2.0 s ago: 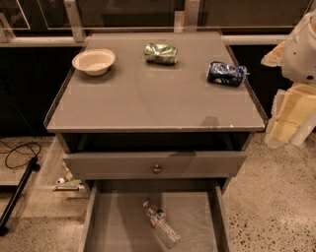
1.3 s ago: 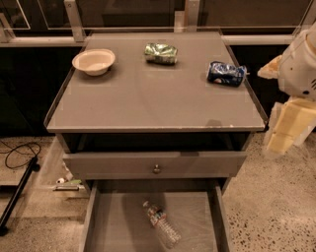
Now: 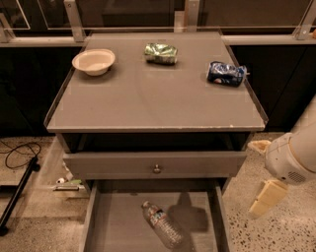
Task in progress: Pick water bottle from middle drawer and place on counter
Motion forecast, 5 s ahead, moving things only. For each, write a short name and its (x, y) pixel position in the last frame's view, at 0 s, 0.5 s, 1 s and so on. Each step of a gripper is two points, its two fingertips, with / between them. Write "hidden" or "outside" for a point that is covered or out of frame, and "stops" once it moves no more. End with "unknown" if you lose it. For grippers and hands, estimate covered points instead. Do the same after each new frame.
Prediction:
robot gripper with yellow fingers: (248, 145)/(251, 216) (245, 149)/(248, 219) (236, 162)/(237, 229) (223, 181)/(215, 241) (215, 189)/(203, 248) (211, 192)/(196, 250) (211, 190)/(195, 250) (202, 197)/(187, 250) (189, 209)/(174, 250) (185, 211)/(166, 250) (180, 214)/(158, 250)

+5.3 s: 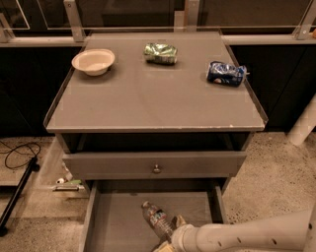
clear plastic water bottle: (162, 225) (161, 225) (160, 224) (163, 226) (165, 228) (170, 226) (178, 211) (185, 195) (188, 193) (193, 192) (195, 190)
robot gripper with yellow fingers: (178, 216)/(153, 250) (173, 219)/(151, 248) (171, 222)/(154, 243) (175, 223)/(159, 245) (178, 225)/(164, 247) (183, 224)/(171, 246) (191, 209)/(179, 231) (197, 192)/(187, 214) (201, 188)/(194, 214) (206, 185)/(201, 215) (208, 183)/(204, 213)

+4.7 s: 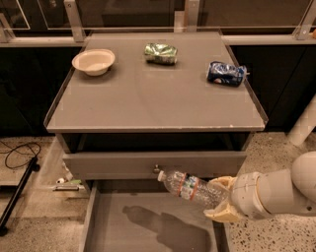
clear plastic water bottle: (195, 190) (194, 187) (193, 180) (178, 151) (163, 122) (160, 99) (156, 77) (166, 76) (176, 75) (182, 75) (183, 81)
robot gripper with yellow fingers: (208, 182)/(204, 213) (208, 180)/(204, 211) (206, 170)/(204, 203) (193, 138)/(192, 173) (180, 105)/(179, 143) (178, 87)/(174, 120) (176, 68)/(169, 97) (184, 71)/(174, 96) (191, 73)/(180, 94) (196, 76)/(183, 94) (196, 81)/(183, 98)

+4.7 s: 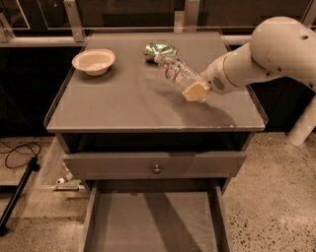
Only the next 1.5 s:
clear plastic water bottle: (182, 76) (183, 83) stops
robot gripper with yellow fingers: (196, 77)/(183, 94) (196, 83)/(183, 100) stops

